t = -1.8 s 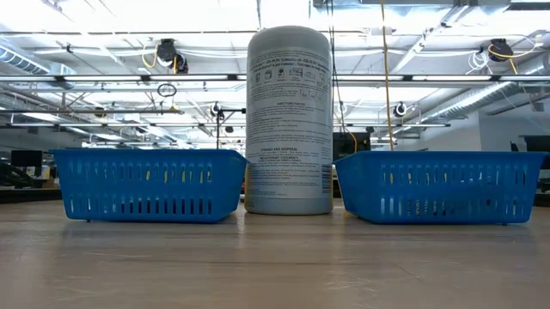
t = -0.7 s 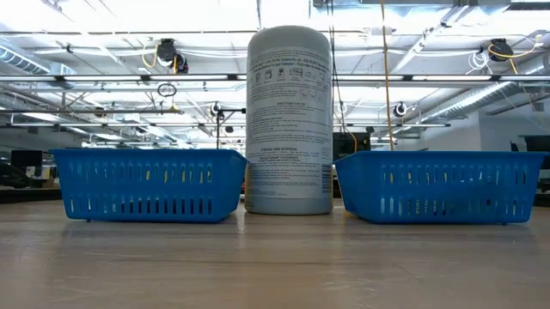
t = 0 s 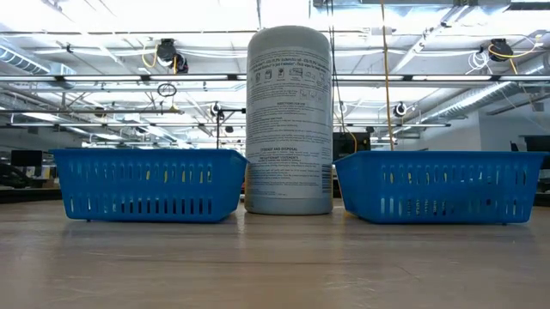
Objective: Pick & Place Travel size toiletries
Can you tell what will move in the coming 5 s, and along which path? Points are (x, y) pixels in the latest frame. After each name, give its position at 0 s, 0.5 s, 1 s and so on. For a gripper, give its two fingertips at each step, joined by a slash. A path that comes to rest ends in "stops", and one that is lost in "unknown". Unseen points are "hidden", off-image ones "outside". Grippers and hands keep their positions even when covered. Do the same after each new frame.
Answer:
black round pouch in clear wrap: hidden hidden hidden hidden (183, 15) (189, 50) (207, 80) (186, 118) (179, 125) (182, 136) (176, 171)
robot's left gripper: outside outside outside outside (186, 5)/(186, 4) (193, 48)/(193, 48) (212, 71)/(211, 71) (190, 111)/(190, 111) (180, 110)/(180, 110) (183, 130)/(181, 129) (188, 123)/(186, 121)

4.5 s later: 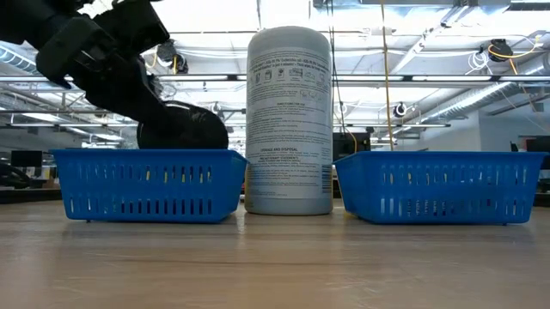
black round pouch in clear wrap: (182, 136) (176, 171) (172, 199) stops
robot's left gripper: (183, 130)/(181, 129) (188, 123)/(186, 121) (195, 101)/(191, 90) (205, 98)/(214, 94) (212, 146)/(221, 138) (226, 164)/(236, 154) (238, 179)/(250, 171) (242, 194)/(254, 189) (238, 197)/(251, 193) (244, 205)/(250, 204) (237, 190)/(237, 190)
robot's right gripper: outside outside outside/(366, 4) (368, 5)/(363, 10) (353, 33)/(357, 30) (347, 47)/(353, 44) stops

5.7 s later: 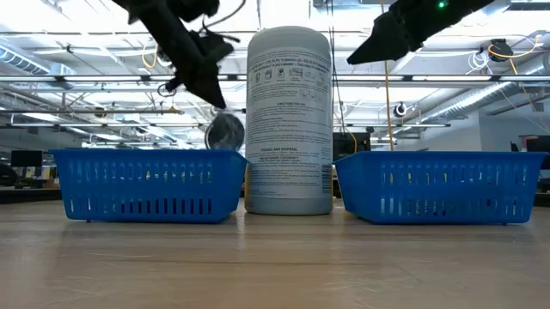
black round pouch in clear wrap: (224, 134) (197, 117) (171, 100) (147, 104) (144, 130) (155, 175) (158, 185) stops
robot's left gripper: (225, 109)/(225, 109) (214, 72)/(214, 72) (188, 52)/(188, 52) (163, 57)/(163, 57) (160, 86)/(160, 86) (174, 83)/(169, 74) (181, 88)/(175, 76) (193, 83)/(191, 71) (207, 70)/(205, 57) (208, 70)/(206, 56) (212, 66)/(210, 53)
robot's right gripper: (351, 59)/(357, 56) (351, 59)/(357, 56) (351, 59)/(357, 56) (351, 59)/(357, 56) (351, 59)/(357, 56) (351, 59)/(357, 56) (350, 72)/(356, 68) (347, 122)/(350, 123) (345, 157)/(348, 159) (339, 173)/(342, 176) (332, 188)/(336, 190)

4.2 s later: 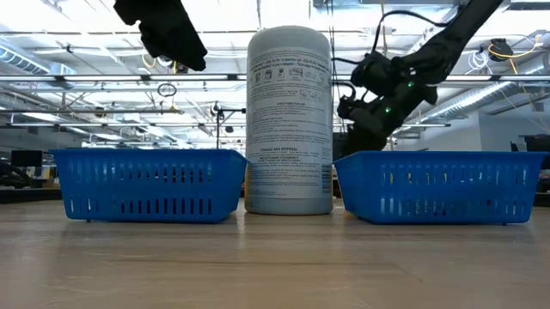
black round pouch in clear wrap: hidden hidden hidden hidden hidden hidden (337, 167) (335, 198) stops
robot's left gripper: (207, 70)/(205, 57) (211, 67)/(208, 54) (212, 66)/(209, 53) (212, 66)/(209, 53) (212, 66)/(209, 53) (219, 58)/(218, 43) (240, 33)/(241, 11) stops
robot's right gripper: (338, 162)/(340, 165) (336, 183)/(340, 185) (330, 187)/(336, 189) (324, 196)/(329, 198) (327, 199)/(327, 199) (316, 141)/(316, 141) (322, 75)/(322, 75) (342, 123)/(342, 123) (344, 158)/(351, 160) (335, 176)/(343, 178) (334, 194)/(341, 196)

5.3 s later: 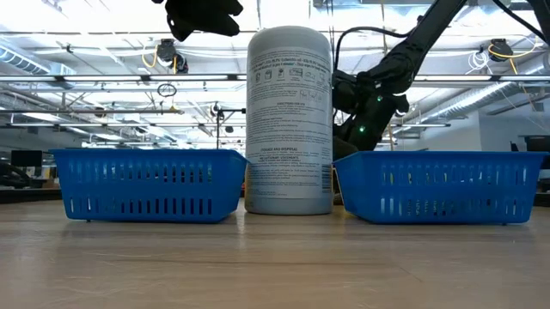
black round pouch in clear wrap: (335, 198) (333, 197) (335, 130) (331, 63) (324, 12) (325, 0) (313, 0) (308, 2) (299, 6) (294, 8) hidden
robot's left gripper: (240, 34)/(239, 14) (240, 33)/(239, 14) (245, 26)/(245, 6) outside outside outside outside outside outside outside outside
robot's right gripper: (337, 200)/(341, 200) (337, 192)/(337, 192) (324, 126)/(324, 126) (321, 52)/(321, 52) outside outside outside outside outside outside outside

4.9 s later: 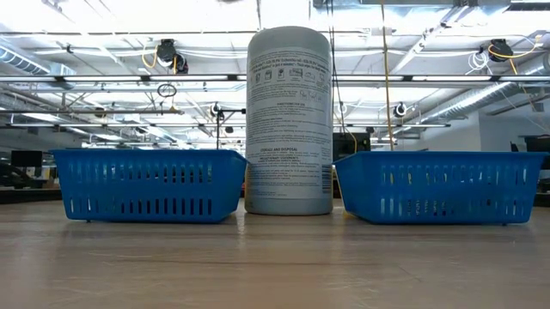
black round pouch in clear wrap: hidden (163, 20) (171, 67) (162, 101) (145, 143) (129, 176) (129, 176) (129, 176) (136, 166) (146, 161) (149, 166)
robot's left gripper: outside (148, 1)/outside (156, 53)/(157, 46) (154, 87)/(159, 74) (151, 74)/(162, 39) (124, 98)/(135, 70) (86, 152)/(102, 135) (101, 144)/(104, 141) (107, 129)/(108, 128) (123, 116)/(128, 103) (126, 103)/(135, 74)

